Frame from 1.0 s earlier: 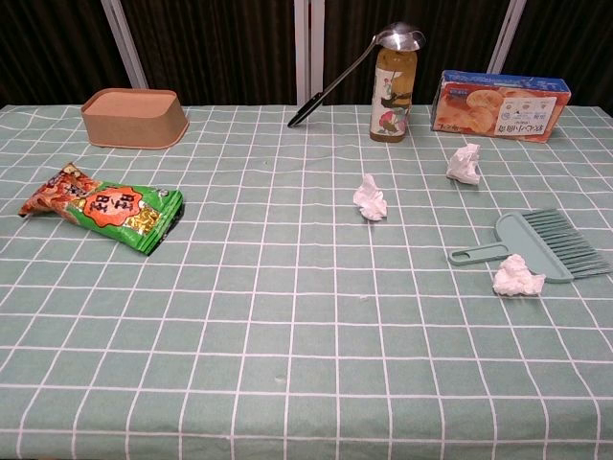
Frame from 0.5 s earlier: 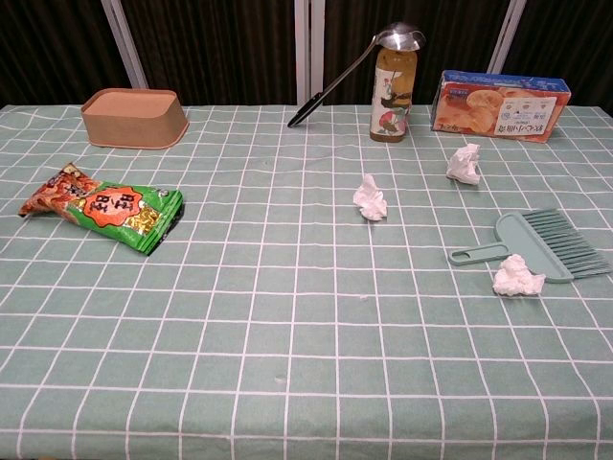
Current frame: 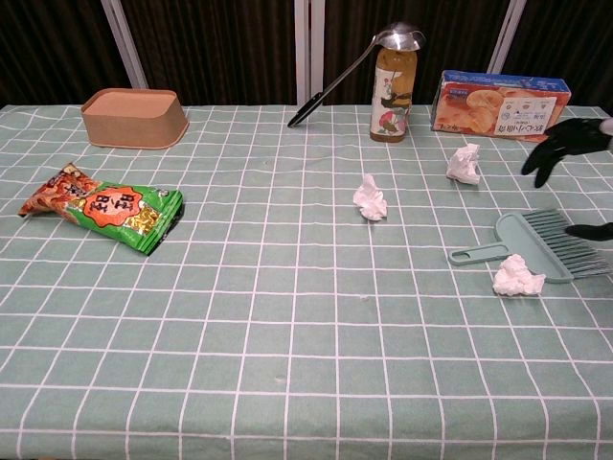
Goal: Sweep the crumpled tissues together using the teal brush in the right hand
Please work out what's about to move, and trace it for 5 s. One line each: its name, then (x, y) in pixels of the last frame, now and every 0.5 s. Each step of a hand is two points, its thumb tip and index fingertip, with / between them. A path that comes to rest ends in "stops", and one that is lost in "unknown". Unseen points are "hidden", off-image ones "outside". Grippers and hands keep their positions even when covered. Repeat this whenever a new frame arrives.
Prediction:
teal hand brush: (538, 246) (538, 246) (538, 246) (540, 247) (555, 248) (602, 233) (557, 272) (462, 227) (408, 185) (425, 128) (491, 108)
crumpled white tissue ball: (518, 277) (518, 277) (531, 291) (531, 288) (531, 288) (531, 288) (527, 286) (456, 257) (398, 247) (386, 242) (386, 242)
right five-fingered robot hand: (566, 230)/(537, 186) (493, 246)/(475, 209) (491, 265)/(474, 231) (481, 266)/(475, 243) (495, 254)/(497, 233) (569, 215)/(574, 202) (524, 223)/(532, 212) (429, 178)/(438, 169) (370, 140)/(382, 132) (387, 81)/(396, 69) (447, 73)/(453, 60)

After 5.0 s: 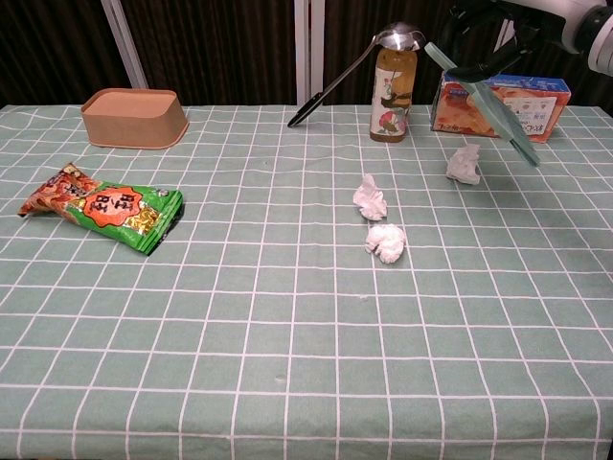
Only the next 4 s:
teal hand brush: (491, 108) (462, 150) (437, 163) (433, 153) (401, 174) (414, 172) (501, 188) (553, 215) (556, 222)
crumpled white tissue ball: (386, 242) (386, 242) (386, 242) (386, 242) (384, 243) (379, 254) (376, 260) stops
loosely crumpled white tissue: (464, 165) (464, 165) (436, 188) (415, 198) (383, 211) (370, 217) stops
pointed crumpled white tissue: (370, 198) (370, 198) (370, 198) (370, 198) (347, 207) (333, 212) stops
right five-fingered robot hand: (447, 73)/(453, 60) (416, 124)/(419, 114) (399, 128)/(402, 120) (402, 112)/(404, 102) (371, 132)/(371, 121) (387, 125)/(386, 109) (462, 158)/(461, 140) (513, 200)/(495, 180) outside

